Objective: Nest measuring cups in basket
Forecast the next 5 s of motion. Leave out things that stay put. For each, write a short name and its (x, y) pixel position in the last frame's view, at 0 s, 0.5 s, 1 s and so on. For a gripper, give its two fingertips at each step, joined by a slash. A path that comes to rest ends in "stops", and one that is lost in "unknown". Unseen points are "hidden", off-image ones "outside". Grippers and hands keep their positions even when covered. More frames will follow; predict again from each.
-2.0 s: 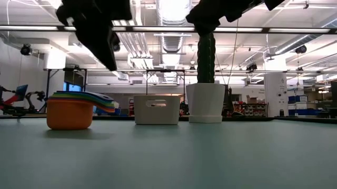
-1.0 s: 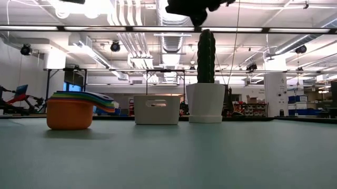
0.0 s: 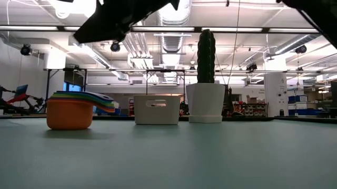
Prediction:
stack of colorful measuring cups: (77, 110) (77, 110) (77, 110) (77, 110) (78, 110) (81, 110) (85, 110) (90, 110) stops
robot's right gripper: (88, 35)/(89, 37) (75, 64)/(79, 63) (79, 83)/(83, 78) (79, 88)/(82, 82) (77, 108)/(80, 99) (79, 105)/(81, 99) (81, 100)/(82, 96) (93, 88)/(95, 84) (104, 78)/(105, 76) (103, 85)/(104, 84) (87, 78)/(91, 74)

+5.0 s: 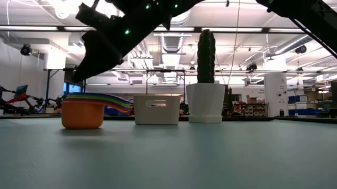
stack of colorful measuring cups: (91, 110) (91, 110) (91, 110) (91, 110) (93, 109) (96, 108) (101, 108) (112, 109) (123, 110) (137, 109) (143, 107)
robot's right gripper: (87, 78)/(91, 74) (84, 100)/(90, 92) (85, 110)/(89, 102) (85, 108)/(87, 103) (89, 100)/(91, 97) (96, 95)/(97, 92) (95, 95)/(96, 93) (94, 96)/(94, 94) (121, 99)/(120, 97) (134, 98)/(133, 96) (141, 93)/(141, 92)

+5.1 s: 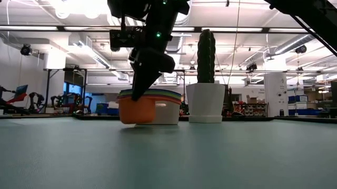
stack of colorful measuring cups: (145, 106) (145, 101) (150, 77) (154, 86) (158, 95) (160, 105) (160, 108) stops
robot's right gripper: (141, 93)/(141, 92) (141, 89)/(141, 87) (146, 67)/(146, 66) (155, 65)/(156, 64) (153, 80)/(154, 79) (153, 90)/(155, 89) (153, 93)/(155, 92) (151, 97)/(155, 94) (152, 76)/(156, 75) (158, 38)/(160, 39) (215, 26)/(210, 30)

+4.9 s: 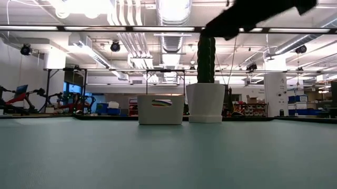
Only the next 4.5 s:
robot's left gripper: outside (126, 24)/(126, 24) (96, 26)/(96, 26) (81, 25)/(81, 25) (81, 27)/(81, 27) stops
robot's right gripper: (205, 27)/(200, 32) (252, 27)/(244, 32) (273, 23)/(264, 28) (280, 28)/(271, 29) (281, 37)/(271, 39) stops

